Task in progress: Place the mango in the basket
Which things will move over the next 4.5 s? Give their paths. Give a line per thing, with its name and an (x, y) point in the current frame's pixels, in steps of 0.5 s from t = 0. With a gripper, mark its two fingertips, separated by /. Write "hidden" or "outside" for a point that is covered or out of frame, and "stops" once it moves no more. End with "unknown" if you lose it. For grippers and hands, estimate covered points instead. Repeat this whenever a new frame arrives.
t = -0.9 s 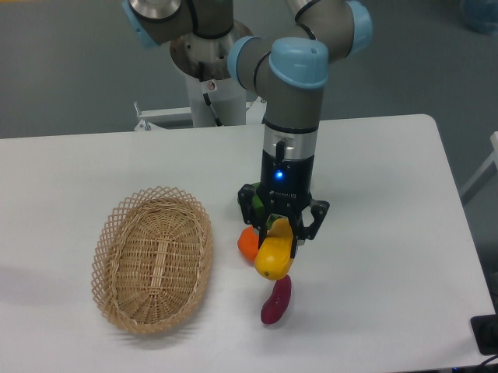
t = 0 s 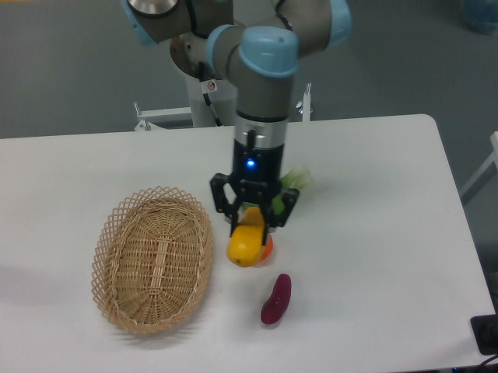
yellow mango: (247, 238) (197, 243) (155, 250) (148, 247) (144, 247) stops
gripper: (265, 241)/(240, 235) (204, 242)/(180, 238) (166, 252)/(145, 246) (157, 255)/(138, 248) (153, 256)/(134, 249) (152, 256)/(132, 249) (155, 257)/(126, 247) (167, 258)/(129, 246) (217, 251)/(175, 239) (269, 238)/(223, 223)

